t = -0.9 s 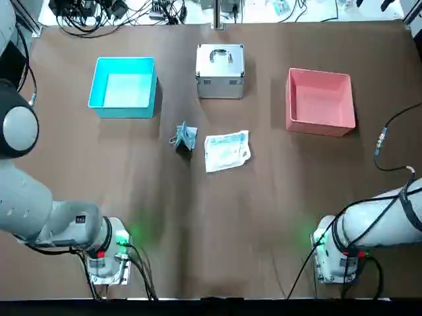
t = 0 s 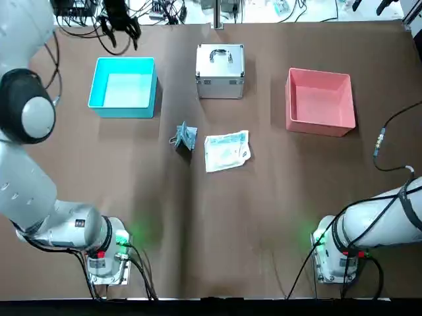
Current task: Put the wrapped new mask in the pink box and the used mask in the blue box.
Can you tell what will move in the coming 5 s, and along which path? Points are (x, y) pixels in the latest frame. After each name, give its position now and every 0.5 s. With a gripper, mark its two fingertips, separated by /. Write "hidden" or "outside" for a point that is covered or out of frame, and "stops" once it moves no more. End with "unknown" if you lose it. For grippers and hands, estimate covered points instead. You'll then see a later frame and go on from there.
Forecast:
crumpled blue used mask: (185, 136) (185, 136) (185, 136) (185, 136) (185, 137) (183, 130) (169, 96) (144, 69) (128, 72) (133, 90) (135, 96)
mask in white wrapper: (227, 151) (227, 151) (227, 151) (227, 151) (227, 151) (227, 151) (227, 152) (227, 152) (228, 151) (237, 145) (268, 115)
left gripper: (115, 47)/(136, 49) (139, 78)/(159, 83) (162, 107)/(181, 110) (169, 128)/(186, 130) (174, 135)/(186, 136) (177, 127)/(181, 128) (165, 92)/(169, 93) (138, 65)/(141, 65) (122, 68)/(125, 68) (125, 87)/(129, 87) (116, 81)/(126, 82)
right gripper: (354, 11)/(378, 14) (336, 41)/(357, 43) (318, 59)/(338, 61) (294, 70)/(312, 77) (267, 97)/(283, 106) (248, 123)/(263, 131) (239, 138)/(254, 144) (237, 146)/(250, 147) (239, 148)/(249, 146) (251, 138)/(256, 137) (283, 103)/(287, 102)

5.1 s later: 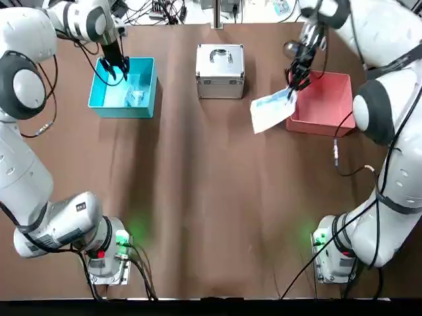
mask in white wrapper: (273, 110) (318, 97) (326, 102) (321, 103) (321, 103) (315, 105) stops
left gripper: (115, 80)/(126, 80) (95, 45)/(116, 48) (75, 24)/(97, 27) (64, 14)/(87, 17) (64, 14)/(88, 16) (67, 16)/(90, 18) (69, 18)/(92, 20) stops
right gripper: (288, 97)/(291, 96) (334, 86)/(337, 85) (339, 95)/(342, 95) (334, 99)/(337, 98) (334, 97)/(338, 96) (331, 80)/(343, 86) (338, 58)/(355, 64) (351, 34)/(371, 37) (361, 20)/(383, 21) (368, 14)/(392, 14) (374, 8)/(399, 7)

